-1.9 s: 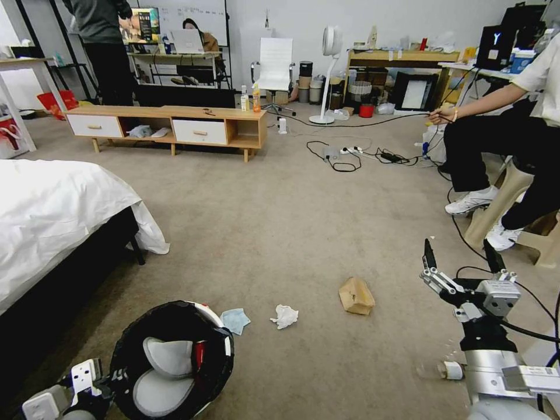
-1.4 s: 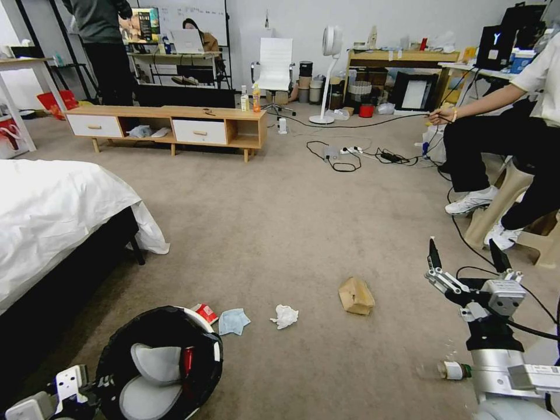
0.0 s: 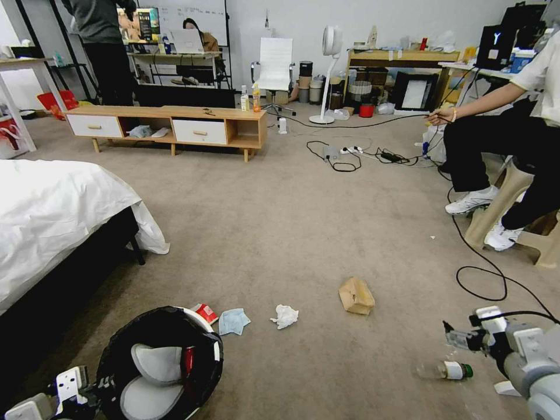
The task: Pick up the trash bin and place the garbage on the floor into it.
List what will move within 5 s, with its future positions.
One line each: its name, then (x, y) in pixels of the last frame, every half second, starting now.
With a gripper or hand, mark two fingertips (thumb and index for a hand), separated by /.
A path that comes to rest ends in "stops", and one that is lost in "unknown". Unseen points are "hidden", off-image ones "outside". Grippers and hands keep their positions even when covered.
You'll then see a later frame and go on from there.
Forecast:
trash bin with black liner: (160, 368) (162, 369) (163, 370) (166, 372) (168, 373) (169, 374) stops
robot's left gripper: (113, 372)/(114, 372) (115, 372)/(116, 372) (116, 373)/(117, 372) (121, 373)/(122, 373) (121, 376)/(122, 375) (123, 379)/(124, 378) stops
robot's right gripper: (493, 315)/(446, 321) (466, 328)/(444, 359) (452, 348)/(438, 385) (475, 365)/(464, 402) (487, 365)/(473, 399) (492, 367)/(475, 398) (487, 369)/(469, 398) (480, 363)/(463, 392) (474, 354)/(456, 381) (463, 348)/(445, 373) (449, 347)/(432, 373)

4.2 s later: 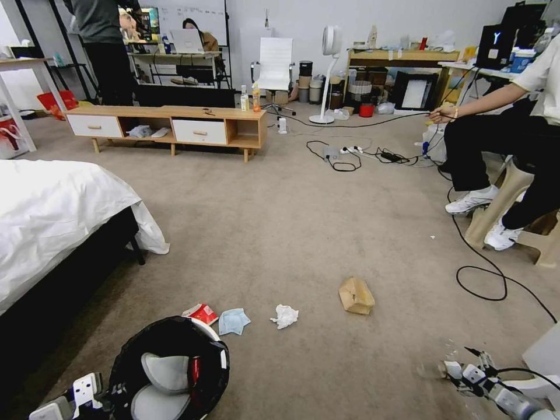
trash bin with black liner: (170, 377) (170, 377) (171, 377) (172, 377) (171, 378) (171, 378) (170, 379) (169, 380) (173, 378) (179, 374) (182, 371)
clear bottle with green cap: (444, 370) (444, 370) (444, 370) (444, 370) (444, 370) (442, 369) (436, 369) (425, 371) (437, 373) (443, 360) (443, 332)
seated person's hand: (431, 112)/(430, 117) (431, 112)/(430, 117) (431, 112)/(430, 117) (431, 112)/(430, 117) (431, 112)/(429, 117) (429, 113)/(427, 118) (424, 115)/(422, 120) (418, 117)/(417, 123) (426, 112)/(425, 117) stops
robot's left gripper: (124, 381)/(125, 380) (125, 379)/(126, 379) (125, 381)/(127, 380) (127, 381)/(128, 381) (125, 383)/(126, 382) (127, 382)/(128, 382) (126, 383)/(127, 383) (124, 384)/(125, 384) (129, 383)/(129, 382) (136, 376)/(137, 376) (138, 374)/(139, 373)
robot's right gripper: (470, 350)/(452, 376) (455, 346)/(437, 372) (448, 350)/(432, 375) (451, 354)/(435, 379) (446, 354)/(430, 379) (441, 355)/(425, 380) (429, 355)/(416, 372) (415, 362)/(407, 372) (424, 365)/(416, 375) (434, 343)/(425, 352) (436, 319)/(425, 327)

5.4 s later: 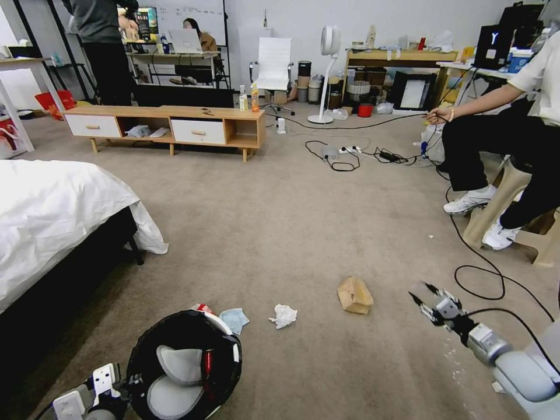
trash bin with black liner: (184, 368) (189, 366) (192, 364) (193, 363) (194, 363) (195, 361) (193, 356) (188, 350) (181, 344) stops
clear bottle with green cap: (432, 301) (409, 261) (368, 241) (316, 244) (265, 248) (217, 253) (187, 263) (164, 277) (143, 291) (142, 301) (146, 309)
robot's left gripper: (140, 372)/(141, 371) (145, 368)/(146, 368) (148, 365)/(149, 365) (151, 364)/(152, 363) (151, 363)/(152, 362) (152, 362)/(153, 361) (149, 355)/(150, 355) (143, 346)/(144, 345) (138, 341)/(139, 341) stops
robot's right gripper: (424, 287)/(413, 297) (401, 244)/(388, 254) (364, 222)/(350, 232) (305, 206)/(290, 216) (248, 209)/(232, 219) (215, 225)/(199, 236) (179, 238)/(162, 251) (141, 253)/(121, 268) (129, 270)/(109, 287) (131, 281)/(112, 299) (136, 288)/(118, 305)

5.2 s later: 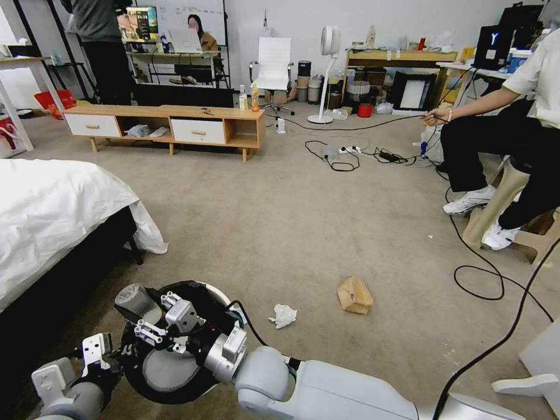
trash bin with black liner: (180, 342) (180, 341) (181, 342) (182, 342) (182, 342) (181, 344) (179, 345) (172, 348) (169, 354) (167, 358) (169, 361)
clear bottle with green cap: (148, 312) (151, 320) (160, 325) (184, 347) (191, 351) (193, 353) (191, 353) (187, 356) (185, 362) (184, 367) (186, 370)
robot's left gripper: (137, 340)/(138, 339) (137, 338)/(138, 338) (137, 339)/(138, 339) (137, 339)/(138, 339) (138, 340)/(139, 339) (137, 341)/(138, 341) (135, 343)/(136, 343) (128, 345)/(129, 345) (121, 353)/(122, 352) (118, 359)/(120, 359) (122, 363)/(123, 363)
robot's right gripper: (138, 293)/(120, 310) (142, 301)/(125, 319) (151, 307)/(135, 325) (164, 303)/(135, 336) (166, 300)/(138, 333) (165, 265)/(135, 294) (186, 219)/(153, 243) (334, 170)/(296, 178) (464, 186)/(412, 187) (496, 223)/(436, 220) (496, 255)/(435, 248)

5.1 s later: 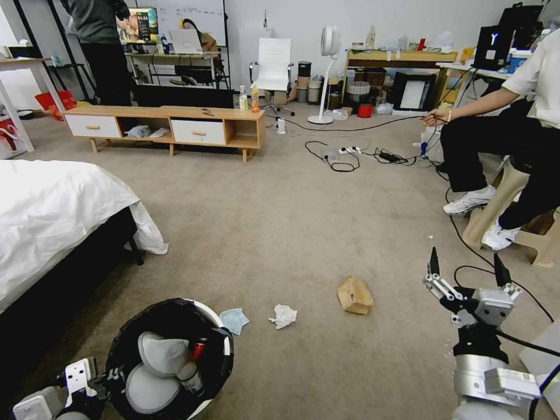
seated person's hand: (423, 116)/(422, 122) (443, 118)/(441, 124) (462, 120)/(461, 126) (520, 128)/(517, 134) (533, 130)/(530, 136) (533, 130)/(530, 136) outside outside outside outside outside
robot's right gripper: (496, 260)/(434, 252) (494, 267)/(433, 260) (492, 264)/(431, 258) (491, 264)/(431, 258) (492, 262)/(431, 257) (489, 262)/(429, 258) (487, 262)/(427, 258) stops

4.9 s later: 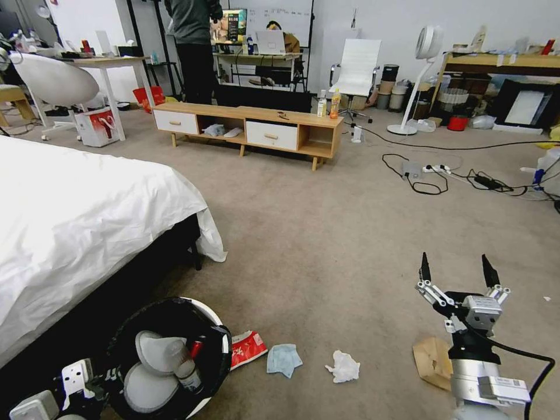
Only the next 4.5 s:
trash bin with black liner: (169, 360) (168, 361) (167, 362) (167, 363) (167, 365) (167, 365) (168, 366) (166, 368) stops
clear bottle with green cap: (185, 369) (184, 370) (183, 371) (183, 373) (183, 374) (183, 375) (183, 376) (181, 378) stops
robot's left gripper: (119, 362)/(120, 362) (119, 363)/(120, 363) (118, 364)/(119, 363) (117, 366)/(118, 365) (117, 368)/(118, 367) (117, 369)/(118, 368) (118, 370)/(119, 370) (117, 372)/(118, 371) (115, 373)/(116, 373) (112, 375)/(113, 375)
robot's right gripper: (484, 261)/(425, 258) (481, 261)/(423, 258) (481, 259)/(425, 257) (481, 276)/(430, 272) (463, 307)/(418, 302) (461, 335)/(419, 330) (475, 356)/(433, 349) (481, 368)/(439, 360) (476, 375)/(436, 366) (468, 370)/(430, 361)

